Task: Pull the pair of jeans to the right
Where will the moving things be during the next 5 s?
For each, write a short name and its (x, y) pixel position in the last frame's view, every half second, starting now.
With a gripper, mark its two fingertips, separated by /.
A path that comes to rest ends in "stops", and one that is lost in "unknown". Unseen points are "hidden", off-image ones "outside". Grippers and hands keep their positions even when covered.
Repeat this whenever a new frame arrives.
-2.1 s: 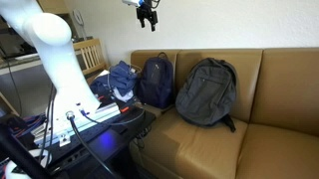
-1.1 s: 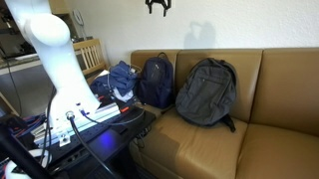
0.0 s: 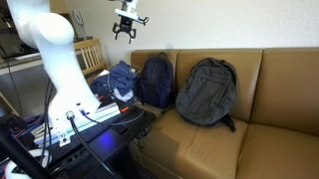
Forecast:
gripper: (130, 44)/(117, 40) (136, 56)/(126, 50) (140, 63)/(131, 58) (147, 64)/(139, 59) (145, 69)/(139, 65) (144, 69)/(139, 64) (143, 73)/(138, 67) (136, 77)/(131, 70) (129, 67)/(126, 59) (120, 68)/(117, 60) (123, 68)/(122, 61)

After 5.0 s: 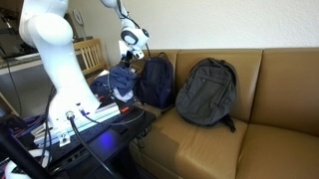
gripper: (123, 68)/(122, 61) (124, 69)/(124, 61) (123, 68)/(122, 61) (134, 69)/(130, 63) (134, 74)/(129, 68) (131, 73)/(126, 68) (131, 73)/(126, 68) (132, 71)/(127, 66) (125, 70)/(121, 67) (125, 78)/(123, 77) (125, 76)/(124, 76)

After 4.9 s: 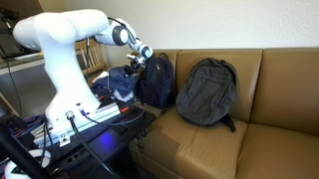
blue denim jeans: (117, 83) (117, 81) (118, 80) (119, 77) (121, 73) (127, 69) (134, 58) (154, 56) (175, 53) (187, 66) (181, 85)
gripper: (124, 78)/(123, 77) (123, 69)/(122, 69) (117, 66)/(116, 66) (122, 57)/(122, 57) (121, 49)/(121, 49) (138, 41)/(139, 40) (143, 16)/(144, 15) (148, 6)/(148, 6) outside (186, 14)/(187, 13) (186, 40)/(188, 40)

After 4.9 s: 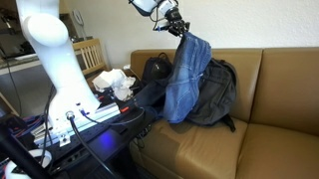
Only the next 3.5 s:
blue denim jeans: (179, 84) (191, 92) (194, 98) (196, 103) (197, 110) (193, 117) (195, 118) (195, 118)
gripper: (186, 40)/(187, 39) (201, 48)/(202, 47) (201, 56)/(202, 55) (208, 81)/(210, 80) (213, 90)/(215, 89) (205, 102)/(210, 102) (211, 87)/(225, 86) (221, 67)/(237, 60)

